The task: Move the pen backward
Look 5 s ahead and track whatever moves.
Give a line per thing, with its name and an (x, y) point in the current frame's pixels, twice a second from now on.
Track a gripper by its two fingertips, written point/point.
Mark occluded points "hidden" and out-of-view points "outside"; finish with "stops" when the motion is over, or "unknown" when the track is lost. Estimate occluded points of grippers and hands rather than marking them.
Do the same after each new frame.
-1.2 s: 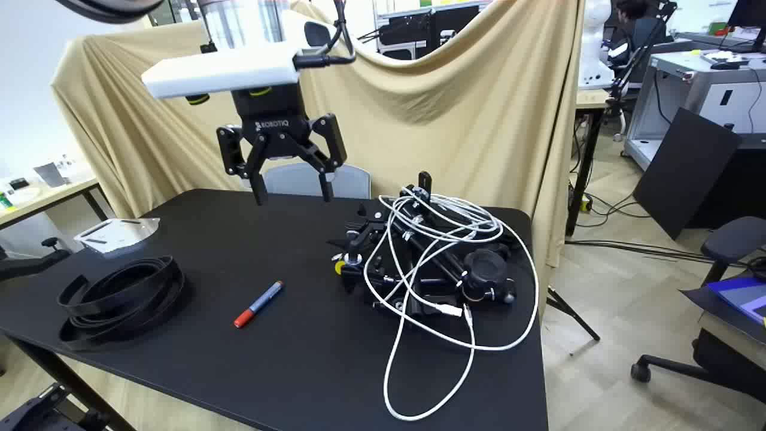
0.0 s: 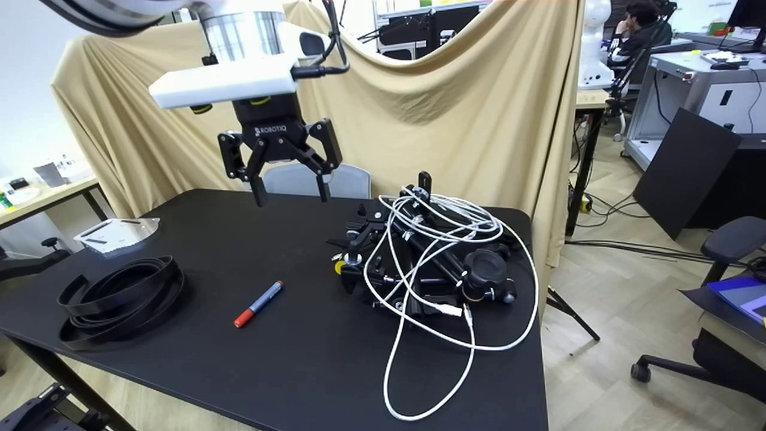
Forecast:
blue-grey pen with red cap: (259, 304) (259, 304) (259, 304) (259, 304) (259, 304) (259, 304) (261, 301) (265, 296) (270, 288) (280, 255) (282, 235)
black two-finger robot gripper: (261, 205)/(326, 200) (249, 218)/(304, 218) (238, 232)/(283, 236) (227, 248)/(265, 255) (228, 269)/(262, 278) (234, 289)/(266, 299) (242, 298)/(267, 307) (252, 299)/(267, 305) (262, 295)/(269, 298) (273, 262)/(281, 265) (277, 242)/(284, 244)

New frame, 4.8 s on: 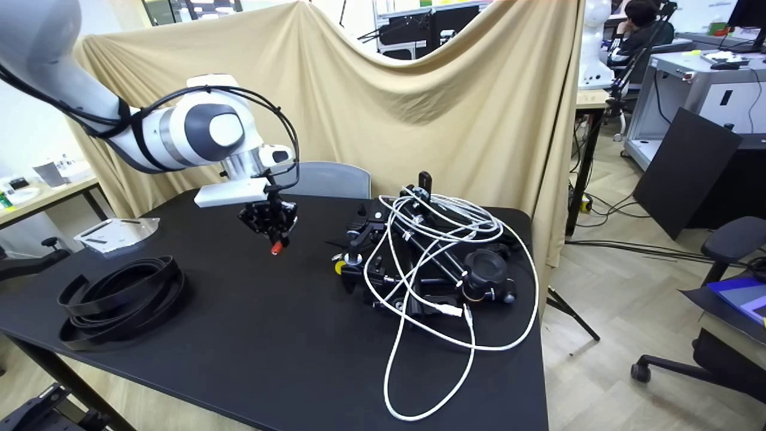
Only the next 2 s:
black two-finger robot gripper: (279, 243)/(286, 245) (273, 240)/(280, 242) (270, 242)/(283, 243) (266, 245)/(286, 244) (263, 247)/(288, 245)

